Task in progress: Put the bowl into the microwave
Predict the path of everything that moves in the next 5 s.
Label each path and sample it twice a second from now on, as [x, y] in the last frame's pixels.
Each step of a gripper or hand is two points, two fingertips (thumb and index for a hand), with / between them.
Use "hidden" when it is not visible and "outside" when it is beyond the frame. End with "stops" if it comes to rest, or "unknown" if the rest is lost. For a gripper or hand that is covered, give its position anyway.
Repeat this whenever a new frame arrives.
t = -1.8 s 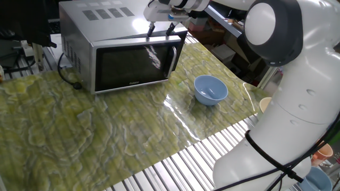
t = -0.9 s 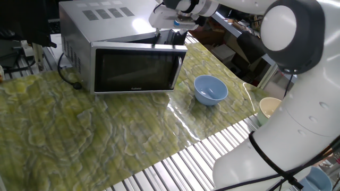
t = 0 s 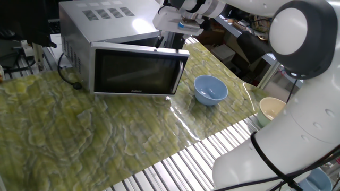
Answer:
microwave door with black window: [138, 71] [139, 74] [139, 77] [139, 79] [139, 80] [139, 79] [139, 77] [139, 76] [139, 77] stops
gripper: [175, 49]/[158, 48] [177, 53]/[159, 50] [177, 58]/[159, 54] [177, 62]/[158, 57] [177, 65]/[157, 59] [177, 60]/[157, 54] [181, 50]/[162, 45] [182, 51]/[163, 45] [181, 57]/[162, 51] [181, 62]/[162, 56] [180, 69]/[161, 62]

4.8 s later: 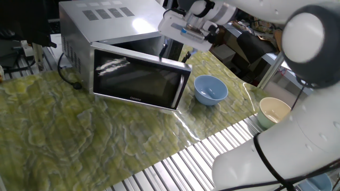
gripper: [180, 64]/[162, 58] [180, 70]/[161, 62] [178, 71]/[158, 62] stops

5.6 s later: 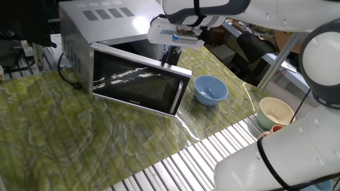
gripper: [177, 64]/[156, 63] [177, 64]/[156, 63] [166, 64]/[166, 64] stops

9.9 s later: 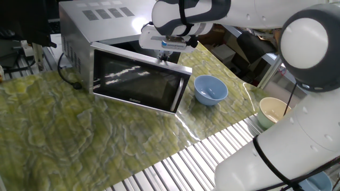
microwave door with black window: [139, 80] [138, 84] [136, 88] [135, 89] [134, 91] [133, 92] [131, 94] stops
gripper: [160, 67]/[160, 67] [157, 69]/[157, 69] [156, 74]/[156, 74] [155, 75]/[155, 75] [154, 79]/[154, 79] [153, 80]/[153, 80] [154, 80]/[154, 80] [154, 75]/[154, 75] [162, 67]/[162, 67] [173, 61]/[173, 61] [178, 59]/[178, 59]

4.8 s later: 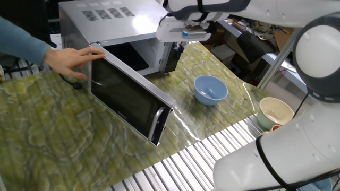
microwave door with black window: [130, 95] [130, 95] [125, 97] [121, 100] [116, 102] [114, 103] [116, 102] [118, 101] [122, 100] stops
human hand: [86, 78]/[104, 56] [84, 76]/[103, 56] [83, 77]/[102, 56] [83, 78]/[101, 57] [82, 79]/[100, 57] [81, 79]/[99, 57] [79, 81]/[97, 58] [76, 83]/[96, 61] [78, 83]/[97, 65] stops
gripper: [177, 59]/[177, 59] [179, 59]/[179, 59] [180, 59]/[180, 59] [183, 56]/[183, 56] [183, 55]/[183, 55] [183, 55]/[183, 55] [184, 55]/[184, 55] [185, 55]/[185, 55] stops

